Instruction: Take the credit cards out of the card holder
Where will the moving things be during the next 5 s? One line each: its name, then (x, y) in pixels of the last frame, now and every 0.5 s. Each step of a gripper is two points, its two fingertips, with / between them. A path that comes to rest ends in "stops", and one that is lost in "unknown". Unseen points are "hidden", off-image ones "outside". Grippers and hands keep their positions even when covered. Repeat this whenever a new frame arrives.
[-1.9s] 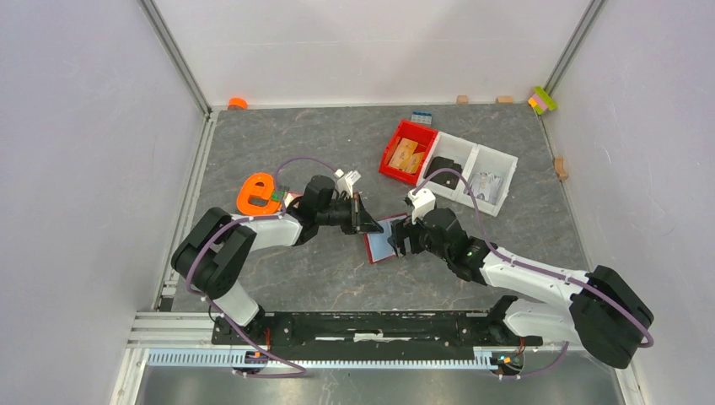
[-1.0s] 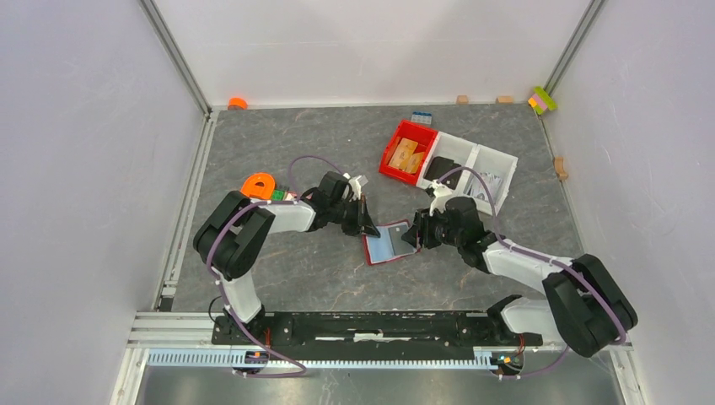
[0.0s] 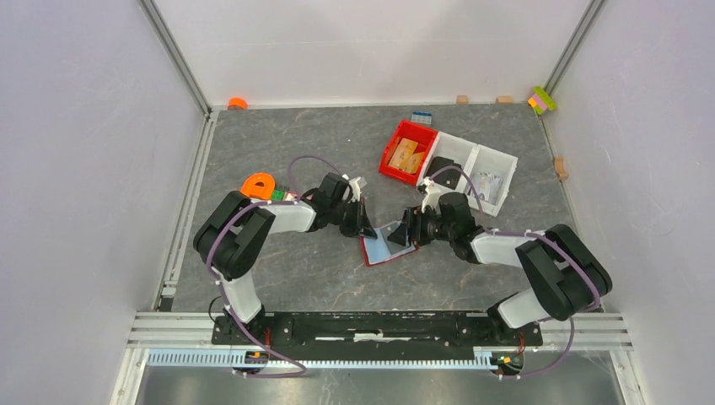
robot's right gripper: (388, 238)/(402, 234) (393, 240)/(400, 237) (381, 252)/(390, 246) (380, 253)/(389, 246) (380, 249)/(386, 243) (384, 251)/(398, 243) (389, 244)/(407, 235) (392, 245)/(413, 235) (390, 243)/(406, 234) (391, 244)/(409, 236) (385, 241)/(402, 233)

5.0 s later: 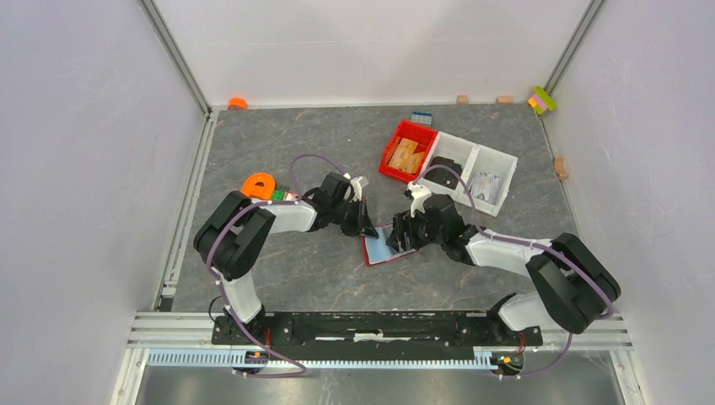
robot's right gripper: (387, 242)/(405, 234) (377, 251)/(388, 245) (389, 238)/(403, 231) (394, 244)/(407, 240) (392, 244)/(402, 240) (391, 244)/(400, 241) (386, 248)/(396, 243) (384, 245)/(392, 241) stops

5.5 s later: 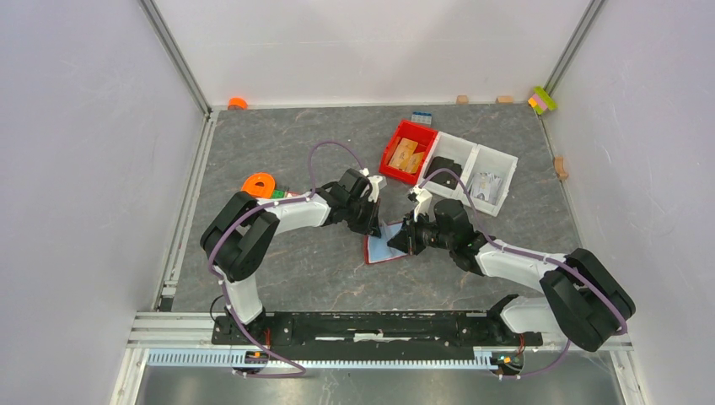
robot's right gripper: (388, 242)/(389, 242) (391, 240)/(391, 240) (385, 245)/(385, 245) (388, 243)/(388, 243) (387, 244)/(400, 237) (386, 249)/(401, 241) (384, 249)/(402, 239) (384, 246)/(406, 233) (382, 247)/(405, 232) (386, 239)/(411, 225) (400, 232)/(424, 220)

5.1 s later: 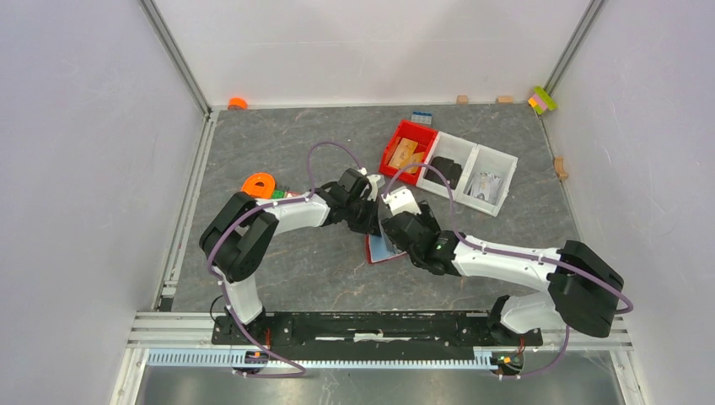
red card holder: (392, 242) (392, 242) (391, 244) (388, 246) (390, 245) (390, 242) (391, 236) (390, 231) (394, 228) (388, 225) (379, 229)
black credit card: hidden (385, 241) (384, 242) (382, 244) (384, 244) (384, 241) (387, 235) (389, 231) (390, 230) (402, 219) (428, 199)
silver credit card: hidden (403, 238) (402, 239) (400, 240) (402, 240) (402, 237) (403, 232) (402, 224) (409, 220) (402, 218) (391, 224)
robot's left gripper: (380, 235)/(380, 235) (379, 236)/(379, 236) (379, 237)/(379, 237) (362, 236)/(371, 234) (373, 237)/(382, 231) (376, 231)/(376, 231) (381, 224)/(381, 224) (382, 219)/(382, 219) (382, 218)/(382, 218) (377, 215)/(377, 215) (369, 220)/(369, 220)
robot's right gripper: (402, 231)/(425, 220) (419, 219)/(443, 212) (415, 229)/(430, 225) (421, 231)/(421, 231) (418, 231)/(418, 231) (416, 221)/(434, 217) (396, 234)/(403, 228) (395, 231)/(399, 225) (396, 232)/(396, 232) (407, 222)/(407, 222) (437, 202)/(437, 202)

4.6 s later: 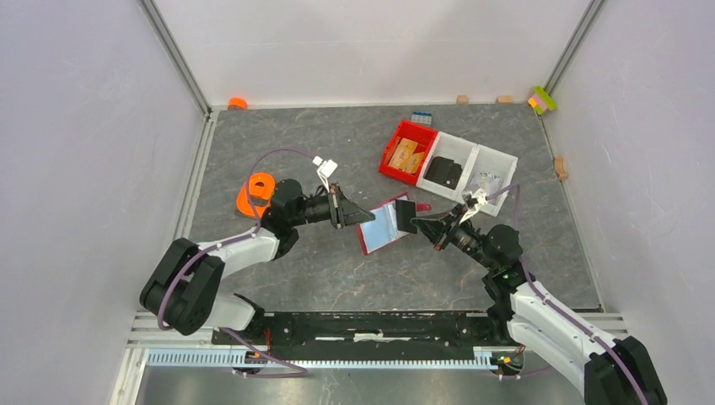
red card holder: (387, 224) (376, 231) (374, 232) (375, 235) stops
black credit card: (406, 216) (437, 192) (450, 173) (445, 168) (442, 172) (442, 172) (442, 172) (439, 171) (436, 169) (438, 170) (431, 169)
silver credit card: (399, 217) (387, 226) (384, 226) (385, 231) (385, 232) stops
robot's left gripper: (374, 215)/(374, 215) (368, 221)/(368, 221) (366, 221)/(366, 221) (366, 224)/(366, 224) (363, 226)/(363, 226) (365, 227)/(365, 227) stops
robot's right gripper: (413, 218)/(413, 218) (440, 193)/(440, 193) (449, 172)/(449, 172) (436, 155)/(440, 157) (442, 149)/(460, 155) (432, 169)/(452, 174) (429, 156)/(446, 160) (422, 149)/(432, 151) (439, 150)/(442, 150) (468, 146)/(491, 154) (447, 159)/(452, 161)

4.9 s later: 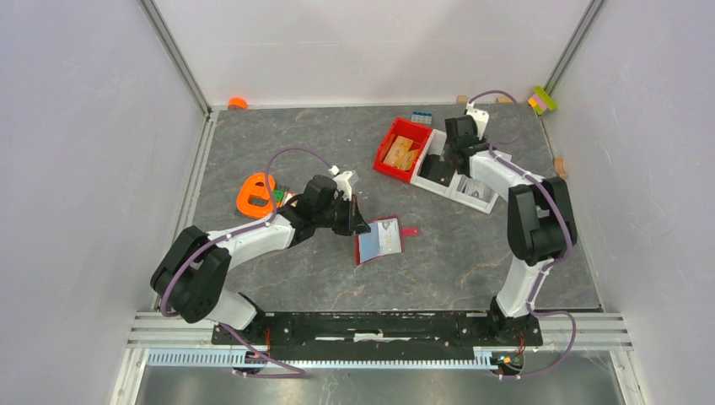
black credit card: (436, 170) (419, 168) stops
red bin: (402, 150) (383, 153) stops
white two-compartment bin: (460, 171) (443, 168) stops
robot's left gripper: (369, 229)/(369, 229) (370, 228)/(370, 228) (371, 229)/(371, 229) (367, 232)/(367, 232) (364, 232)/(364, 232) (364, 232)/(364, 232) (354, 230)/(367, 232) (359, 230)/(375, 231) (373, 239)/(375, 238) (376, 227)/(376, 227) (374, 220)/(374, 220)
robot's right gripper: (452, 156)/(468, 161) (444, 160)/(452, 161) (431, 165)/(461, 169) (408, 229)/(434, 224) (396, 235)/(411, 230) (396, 234)/(403, 232) (406, 226)/(406, 226) (405, 228)/(405, 228) (399, 232)/(399, 232) (398, 226)/(413, 220) (396, 227)/(411, 214)

